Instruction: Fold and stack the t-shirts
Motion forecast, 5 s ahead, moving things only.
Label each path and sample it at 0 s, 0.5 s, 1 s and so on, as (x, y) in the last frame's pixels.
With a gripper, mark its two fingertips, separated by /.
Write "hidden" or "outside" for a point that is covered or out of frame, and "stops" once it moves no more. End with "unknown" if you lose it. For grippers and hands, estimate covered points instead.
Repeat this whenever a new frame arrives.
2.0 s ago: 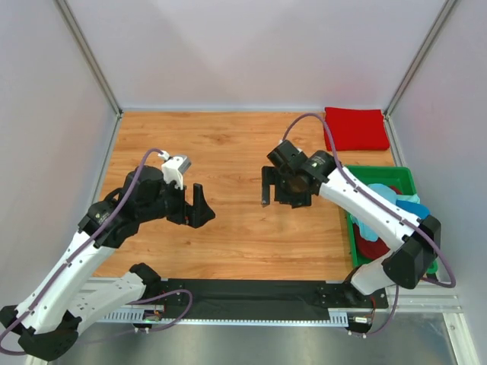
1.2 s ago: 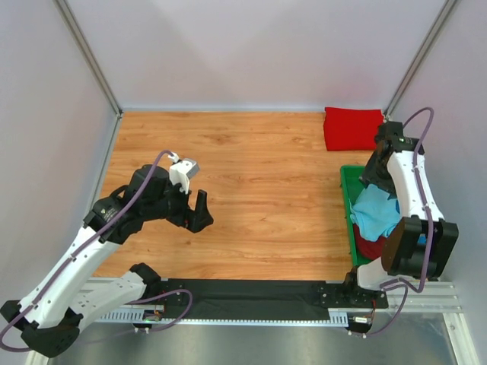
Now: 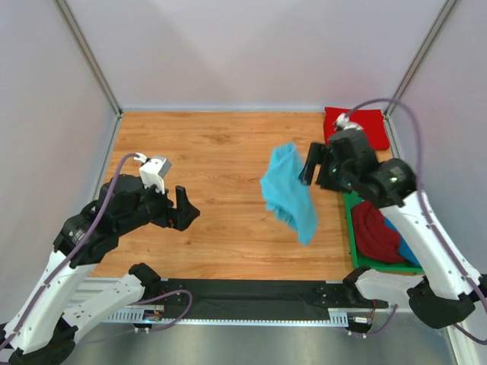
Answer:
turquoise t-shirt: (289, 192) (259, 241) (259, 241) (259, 243) (259, 239) (208, 202) (201, 206) (250, 217) (256, 220) (259, 220) (267, 222)
robot's left gripper: (176, 203)/(200, 210) (215, 234)/(230, 235) (239, 244)/(252, 247) (246, 254)/(255, 256) (244, 226)/(244, 226) (166, 149)/(166, 149) (140, 141)/(140, 141) (241, 156)/(258, 163) (197, 230)/(209, 232) (201, 241)/(216, 244) (203, 233)/(203, 233)
robot's right gripper: (302, 175)/(326, 180) (287, 254)/(303, 255) (283, 267)/(300, 264) (288, 262)/(299, 261) (292, 237)/(292, 237) (241, 189)/(241, 189) (233, 196)/(233, 196) (321, 210)/(343, 213) (281, 212)/(293, 215) (260, 199)/(272, 202) (272, 204)/(272, 204)

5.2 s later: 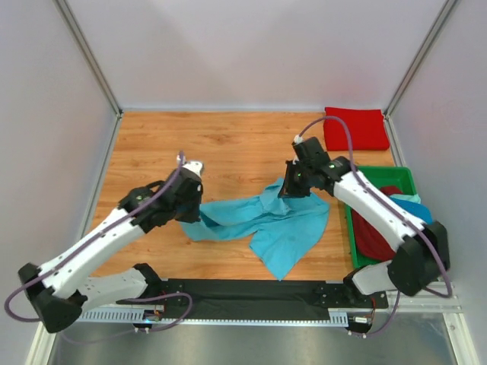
turquoise t-shirt: (270, 223) (243, 217) (235, 214) (238, 205) (243, 192) (245, 191) (245, 191) (245, 191) (245, 190) (244, 190) (243, 186)
robot's left gripper: (199, 213)/(199, 213) (171, 153)/(193, 154) (192, 208)/(203, 207) (216, 200)/(226, 197) (200, 204)/(207, 201) (184, 246)/(194, 237) (182, 249)/(189, 242) (188, 247)/(188, 247) (181, 238)/(181, 238) (178, 234)/(178, 234) (156, 184)/(156, 184)
robot's right gripper: (279, 196)/(279, 196) (269, 131)/(285, 137) (295, 220)/(301, 221) (297, 203)/(304, 205) (300, 201)/(318, 204) (294, 221)/(308, 225) (294, 223)/(308, 228) (297, 236)/(309, 240) (292, 245)/(300, 249) (294, 250)/(294, 250) (308, 184)/(308, 184)

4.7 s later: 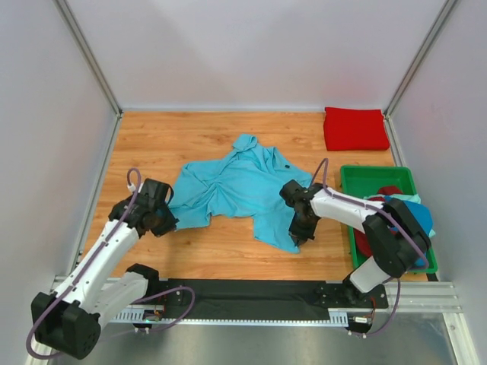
turquoise t-shirt: (243, 189) (243, 185) (253, 209) (241, 199) (222, 207) (226, 209) (229, 192) (233, 174) stops
robot's left gripper: (174, 227)/(174, 227) (141, 165)/(141, 165) (52, 173)/(52, 173) (91, 130)/(91, 130) (13, 203)/(13, 203) (125, 118)/(125, 118) (152, 145)/(152, 145) (133, 135)/(150, 131) (162, 191)/(164, 190) (161, 204)/(162, 203) (141, 226)/(144, 223)
robot's right gripper: (297, 244)/(297, 244) (339, 158)/(339, 158) (421, 145)/(421, 145) (375, 91)/(375, 91) (450, 150)/(450, 150) (321, 72)/(321, 72) (281, 109)/(281, 109) (286, 97)/(307, 99) (290, 159)/(301, 161) (292, 190)/(303, 192) (295, 210)/(309, 214)

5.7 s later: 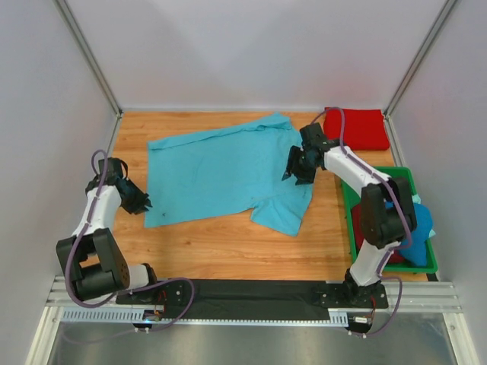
turquoise t-shirt: (233, 173) (236, 184) (239, 194) stops
robot's left gripper: (148, 209)/(151, 207) (154, 208)/(156, 206) (146, 222)/(149, 219) (157, 173)/(158, 171) (159, 172)/(160, 170) (159, 172)/(160, 171) (159, 170)/(160, 169) (159, 171)/(161, 169) (159, 171)/(161, 168) (157, 163)/(160, 159) (156, 159)/(158, 155)
robot's right gripper: (284, 180)/(295, 184) (282, 184)/(293, 188) (292, 208)/(309, 214) (302, 145)/(306, 146) (299, 148)/(303, 149) (296, 146)/(304, 147) (294, 146)/(304, 147) (293, 141)/(299, 142) (297, 147)/(298, 147) (296, 134)/(307, 138) (293, 136)/(305, 140)

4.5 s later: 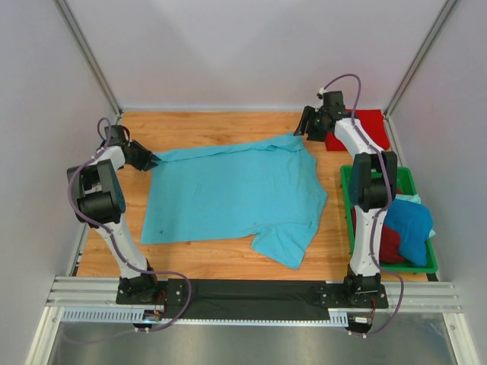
turquoise t-shirt: (240, 197) (240, 197) (240, 197) (240, 197) (240, 197) (240, 197) (240, 197) (240, 197) (240, 197) (241, 191) (244, 179)
robot's left gripper: (157, 164)/(160, 160) (156, 159)/(158, 156) (156, 156)/(156, 156) (156, 158)/(156, 158) (157, 159)/(157, 159) (158, 158)/(158, 158) (157, 158)/(157, 158) (155, 160)/(158, 156) (157, 158)/(157, 158) (158, 159)/(158, 159) (156, 149)/(156, 149)
robot's right gripper: (295, 135)/(307, 139) (293, 135)/(305, 140) (292, 137)/(303, 141) (293, 138)/(304, 142) (292, 139)/(301, 142) (292, 131)/(299, 133) (290, 134)/(301, 138) (290, 135)/(301, 139) (290, 136)/(299, 139) (292, 137)/(294, 138) (296, 136)/(296, 136)

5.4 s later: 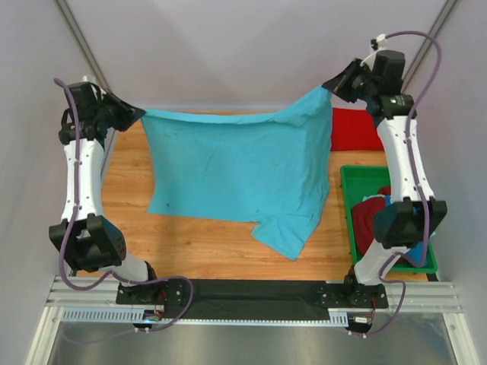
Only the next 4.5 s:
turquoise t-shirt: (247, 169) (247, 135) (251, 212) (258, 223) (248, 194) (247, 190) (245, 195) stops
robot's left gripper: (143, 111)/(143, 111) (114, 89)/(114, 89) (12, 137)/(12, 137) (145, 158)/(145, 158) (158, 160)/(158, 160) (158, 145)/(158, 145) (157, 159)/(157, 159) (158, 168)/(158, 168) (157, 174)/(161, 173) (156, 163)/(161, 160)
robot's right gripper: (324, 85)/(324, 85) (385, 87)/(385, 87) (479, 135)/(479, 135) (320, 122)/(320, 122) (302, 124)/(302, 124) (311, 119)/(311, 119) (313, 142)/(313, 142) (315, 159)/(315, 159) (315, 162)/(322, 167) (310, 143)/(320, 149)

